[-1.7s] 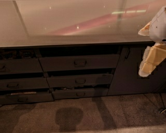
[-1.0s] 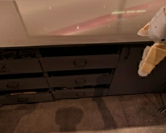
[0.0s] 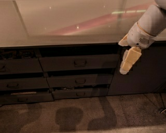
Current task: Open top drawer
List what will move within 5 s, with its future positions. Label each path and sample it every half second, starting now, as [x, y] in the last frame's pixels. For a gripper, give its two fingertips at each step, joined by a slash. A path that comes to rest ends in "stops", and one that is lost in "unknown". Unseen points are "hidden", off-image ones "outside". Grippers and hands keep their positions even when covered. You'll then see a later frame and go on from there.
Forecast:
robot gripper: [119, 44]/[122, 73] [115, 45]/[123, 74] [112, 46]/[123, 74] [111, 45]/[122, 75] [109, 46]/[123, 80] [107, 46]/[123, 84] [107, 45]/[122, 83] [108, 47]/[123, 83] [111, 51]/[124, 83] [112, 53]/[124, 82] [113, 54]/[124, 82]

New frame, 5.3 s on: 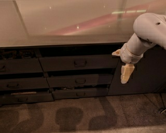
robot gripper: [112, 54]/[123, 83] [105, 55]/[117, 83] [102, 55]/[114, 83] [100, 56]/[115, 85] [101, 55]/[116, 84] [103, 53]/[117, 81] [105, 51]/[117, 78] [105, 49]/[117, 74] [103, 49]/[115, 74] [95, 51]/[108, 74] [92, 51]/[106, 74]

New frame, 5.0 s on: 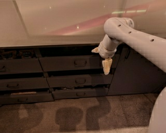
robot gripper: [92, 51]/[106, 74] [91, 54]/[106, 77] [91, 57]/[106, 79] [93, 55]/[105, 80] [94, 55]/[103, 80] [95, 54]/[103, 79] [98, 55]/[105, 78] [98, 54]/[105, 77] [99, 54]/[105, 75] [99, 54]/[104, 74] [99, 54]/[102, 70]

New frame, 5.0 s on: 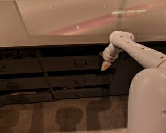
robot gripper: [99, 54]/[102, 70] [99, 54]/[101, 66] [99, 54]/[100, 64] [99, 54]/[100, 64] [99, 54]/[100, 63] [99, 54]/[100, 63] [99, 54]/[100, 63] [100, 54]/[101, 62] [100, 54]/[102, 62] [101, 55]/[102, 62] [101, 57]/[102, 62]

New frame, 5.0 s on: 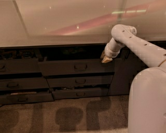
robot gripper: [101, 57]/[102, 62] [101, 58]/[102, 63] [101, 59]/[102, 64] [101, 60]/[103, 65] [102, 61]/[103, 65] [103, 65]/[105, 66] [103, 73]/[105, 75] [104, 71]/[105, 73] [106, 65]/[108, 67] stops

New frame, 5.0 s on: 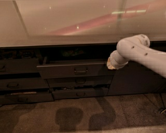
dark gray drawer with metal handle: [80, 67] [80, 67] [80, 67] [80, 67] [80, 67] [80, 67] [80, 67] [80, 67] [80, 68] [80, 68] [81, 71]
robot gripper: [107, 65]/[109, 68] [107, 67]/[109, 70] [108, 63]/[110, 66] [109, 57]/[111, 60] [109, 59]/[111, 61] [109, 60]/[110, 62] [108, 57]/[109, 58] [108, 58]/[109, 59] [108, 59]/[109, 62] [108, 61]/[109, 62] [108, 63]/[109, 65]

